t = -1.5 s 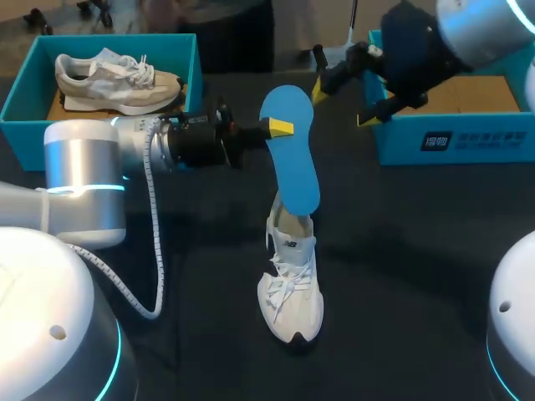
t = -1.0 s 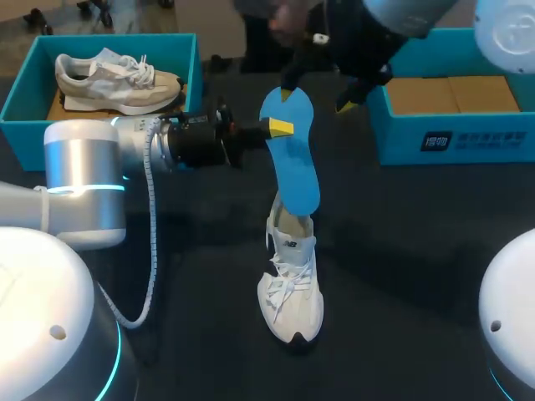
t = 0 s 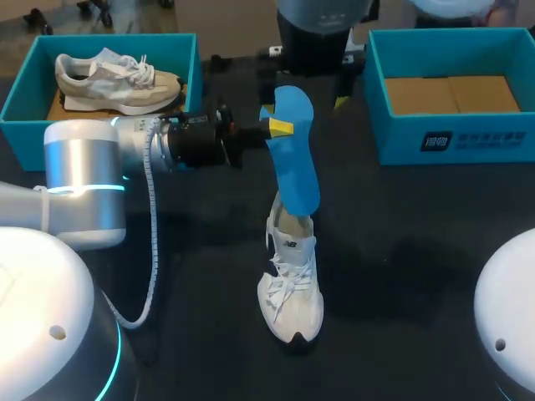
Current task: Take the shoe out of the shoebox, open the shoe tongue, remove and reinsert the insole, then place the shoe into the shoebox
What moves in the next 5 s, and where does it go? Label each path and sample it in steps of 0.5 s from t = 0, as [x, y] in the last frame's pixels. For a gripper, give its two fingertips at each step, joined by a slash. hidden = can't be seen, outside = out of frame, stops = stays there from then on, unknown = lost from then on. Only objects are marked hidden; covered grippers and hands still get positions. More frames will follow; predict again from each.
blue and black insole: [291, 150] [291, 150] [291, 150] [291, 150] [291, 150] [291, 150] [291, 150] [291, 150] [291, 150] [289, 145] [280, 122]
robot's left gripper: [293, 132]/[293, 130] [293, 132]/[293, 130] [293, 132]/[293, 130] [293, 132]/[293, 130] [293, 132]/[293, 130] [293, 132]/[293, 130] [293, 132]/[293, 130] [293, 132]/[293, 130] [293, 132]/[293, 130] [293, 131]/[293, 129] [283, 116]/[282, 115]
robot's right gripper: [274, 111]/[329, 105] [269, 110]/[324, 104] [266, 111]/[321, 107] [283, 105]/[337, 110] [314, 103]/[360, 117] [328, 99]/[363, 122] [344, 100]/[368, 127] [348, 108]/[362, 137] [346, 112]/[357, 142] stops

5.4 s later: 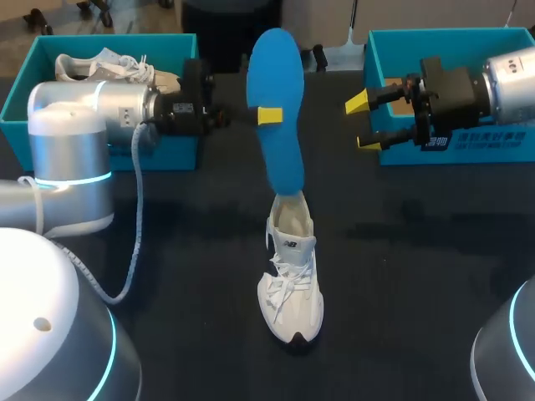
blue and black insole: [278, 107] [273, 95] [269, 87] [266, 97] [263, 111] [266, 124] [274, 128] [282, 127] [288, 127] [299, 124] [305, 122]
robot's left gripper: [282, 114]/[282, 114] [276, 104]/[276, 105] [274, 99]/[275, 101] [270, 100]/[270, 103] [266, 109]/[266, 112] [268, 116]/[268, 118] [277, 123]/[277, 125] [284, 119]/[284, 121] [292, 120]/[292, 122] [303, 123]/[303, 125] [308, 120]/[308, 122]
robot's right gripper: [347, 112]/[358, 142] [346, 112]/[357, 142] [346, 112]/[357, 141] [346, 112]/[357, 141] [346, 112]/[357, 142] [346, 112]/[357, 142] [344, 111]/[354, 141] [317, 118]/[325, 146] [300, 122]/[308, 151] [297, 129]/[302, 145] [294, 135]/[296, 143]

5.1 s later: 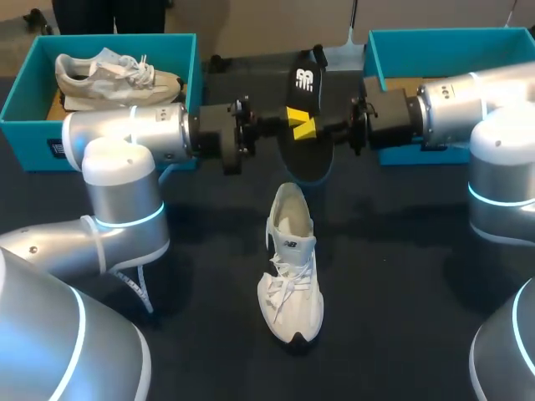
blue and black insole: [306, 122] [307, 122] [318, 121] [320, 110] [321, 108] [318, 111] [317, 118] [318, 128] [318, 132] [312, 139] [310, 146]
robot's left gripper: [308, 119]/[308, 121] [310, 115]/[310, 123] [283, 95]/[283, 137] [255, 106]/[252, 155] [257, 106]/[254, 155] [255, 134]/[249, 180] [250, 159]/[239, 201] [254, 188]/[244, 228] [261, 203]/[250, 242] [264, 203]/[255, 241] [270, 202]/[261, 240]
robot's right gripper: [294, 137]/[295, 142] [296, 139]/[296, 140] [308, 137]/[308, 138] [309, 132]/[310, 133] [308, 133]/[308, 133] [306, 140]/[306, 140] [305, 145]/[305, 145] [306, 157]/[306, 156] [307, 160]/[307, 159] [300, 167]/[301, 167] [300, 174]/[300, 174]

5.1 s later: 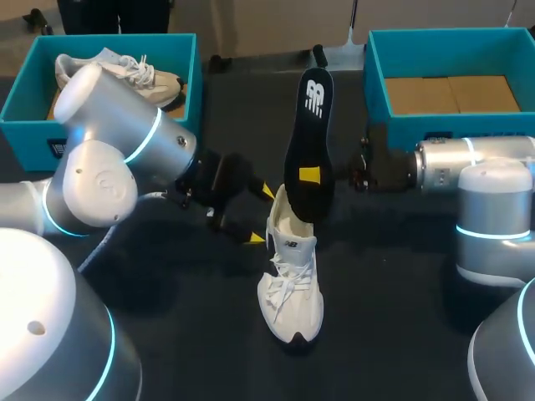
blue and black insole: [310, 147] [305, 142] [293, 140] [293, 149] [288, 154] [288, 165] [288, 182] [288, 195] stops
robot's right gripper: [300, 175]/[300, 174] [298, 170]/[298, 169] [284, 168]/[284, 167] [283, 177]/[283, 176] [279, 182]/[279, 181] [278, 193]/[279, 192] [280, 212]/[280, 211] [280, 230]/[280, 229] [279, 224]/[280, 220] [282, 213]/[283, 207] [284, 207]/[284, 203]

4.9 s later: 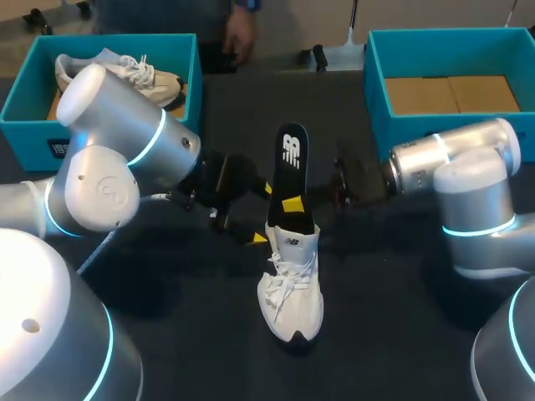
blue and black insole: [291, 195] [291, 203] [291, 211] [291, 212] [290, 216] [290, 225] [290, 233] [290, 236] [290, 243] [291, 239] [292, 237]
robot's right gripper: [283, 207]/[284, 203] [285, 210]/[285, 208] [286, 228]/[286, 228] [284, 225]/[285, 221] [286, 219]/[286, 219] [283, 240]/[283, 240] [284, 235]/[285, 233] [287, 230]/[287, 229] [287, 244]/[287, 244] [285, 239]/[287, 238] [290, 227]/[292, 226]

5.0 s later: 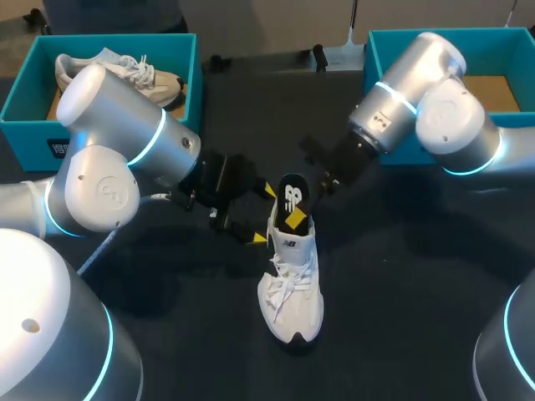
blue and black insole: [292, 237] [292, 238] [291, 238] [291, 240] [291, 241] [292, 243] [293, 243] [294, 251] [293, 248] stops
robot's right gripper: [290, 227]/[292, 226] [291, 239]/[293, 237] [292, 239]/[293, 239] [292, 236]/[292, 235] [293, 248]/[293, 248] [290, 241]/[292, 241] [294, 233]/[295, 233] [296, 245]/[296, 245] [294, 238]/[296, 237] [297, 223]/[300, 221] [309, 207]/[314, 205]

